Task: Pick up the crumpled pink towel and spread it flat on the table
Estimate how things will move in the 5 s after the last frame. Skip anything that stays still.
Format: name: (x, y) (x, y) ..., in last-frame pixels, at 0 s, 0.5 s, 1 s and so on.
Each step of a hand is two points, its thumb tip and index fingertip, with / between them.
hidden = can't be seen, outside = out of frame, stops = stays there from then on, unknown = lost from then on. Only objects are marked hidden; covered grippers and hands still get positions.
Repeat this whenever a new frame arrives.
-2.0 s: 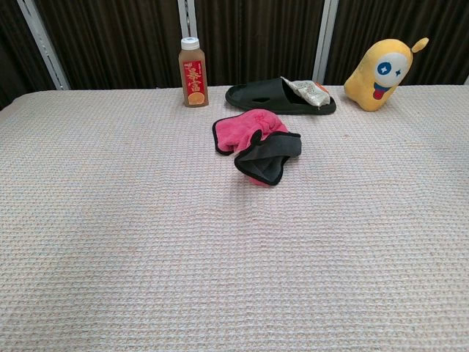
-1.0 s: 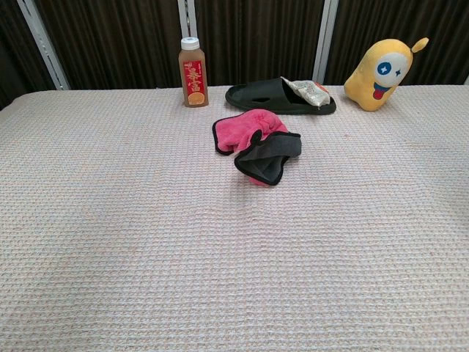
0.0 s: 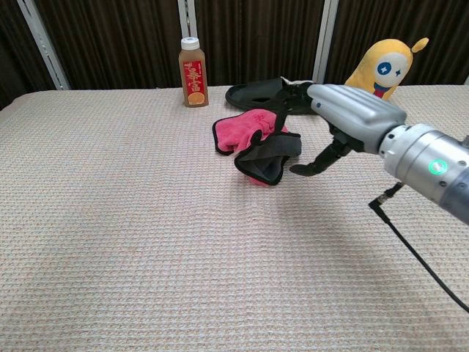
pink towel with black trim: (258, 144) (258, 144) (258, 144) (258, 144) (258, 143) (258, 127) (248, 95) (227, 72) (231, 67) (226, 67) (227, 71)
left robot hand: outside outside outside outside outside outside outside outside (45, 153)/(40, 67) (146, 120)/(128, 44) (193, 113)/(169, 40)
right robot hand: (290, 169)/(277, 132) (256, 163)/(247, 131) (255, 163)/(249, 143) (254, 159)/(252, 145) (255, 155)/(251, 142) (257, 106)/(253, 93) (264, 61)/(259, 47) outside outside outside outside

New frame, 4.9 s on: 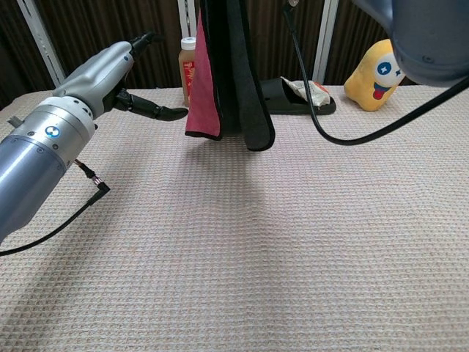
pink towel with black trim: (229, 70) (220, 75) (223, 74) (221, 76) (224, 77) (224, 76) (219, 75) (218, 76) (218, 78) (218, 79) (223, 81)
left robot hand: (188, 111)/(165, 38) (213, 119)/(186, 50) (209, 117)/(180, 50) (213, 116)/(187, 49) (221, 126)/(198, 59) (215, 124)/(195, 60) (199, 103)/(181, 44) (193, 108)/(178, 82) (189, 106)/(176, 92) (181, 99)/(172, 91) (173, 85)/(165, 77)

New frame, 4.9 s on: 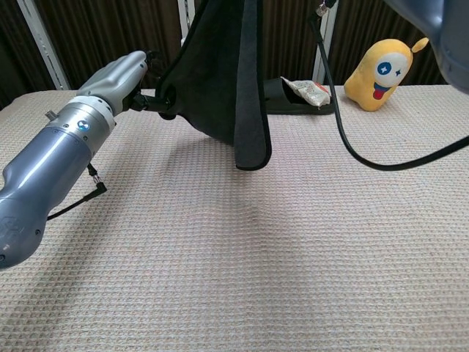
pink towel with black trim: (221, 81) (229, 81) (237, 81) (237, 76) (234, 74) (241, 104) (244, 130) (245, 150) (245, 166) (234, 180) (231, 191)
left robot hand: (174, 91)/(166, 84) (169, 63)/(160, 51) (169, 38)/(160, 21) (189, 21)/(181, 5) (201, 21)/(192, 9) (190, 79)/(183, 62) (173, 126)/(169, 110) (166, 153)/(162, 137) (162, 180)/(161, 159) (147, 209)/(145, 189) (155, 235)/(153, 214)
right robot hand: outside outside outside outside outside (275, 31)/(272, 19) (289, 82)/(286, 65) (311, 125)/(309, 108) (328, 148)/(325, 131) (332, 193)/(330, 178) (333, 214)/(331, 200)

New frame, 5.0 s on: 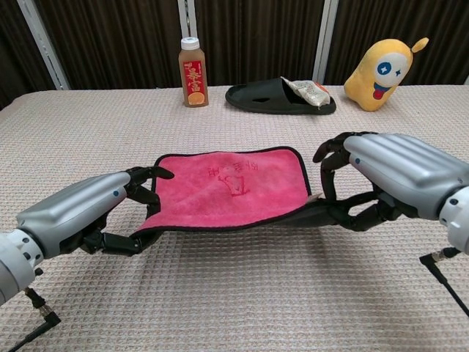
pink towel with black trim: (231, 191) (232, 203) (236, 216) (238, 227) stops
left robot hand: (155, 235)/(153, 214) (160, 252)/(158, 232) (152, 283)/(164, 234) (136, 313)/(167, 221) (111, 227)/(150, 189) (133, 213)/(166, 185) (138, 209)/(169, 185) (127, 200)/(158, 178) (126, 195)/(157, 172) (138, 199)/(169, 177) (134, 203)/(167, 180)
right robot hand: (333, 214)/(331, 200) (331, 233)/(330, 221) (342, 252)/(316, 201) (358, 273)/(309, 184) (373, 239)/(331, 146) (380, 202)/(343, 114) (380, 192)/(344, 105) (379, 193)/(343, 105) (379, 191)/(344, 101) (379, 188)/(344, 98) (385, 191)/(350, 100)

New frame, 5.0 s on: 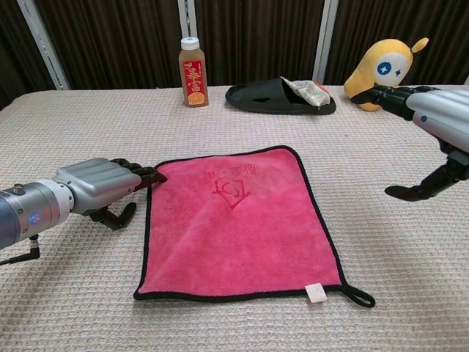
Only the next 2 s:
left robot hand: (134, 203)/(167, 180) (125, 199)/(158, 177) (131, 203)/(156, 151) (113, 202)/(128, 123) (24, 190)/(22, 92)
right robot hand: (385, 191)/(350, 100) (381, 194)/(347, 103) (402, 191)/(371, 99) (419, 188)/(390, 97) outside

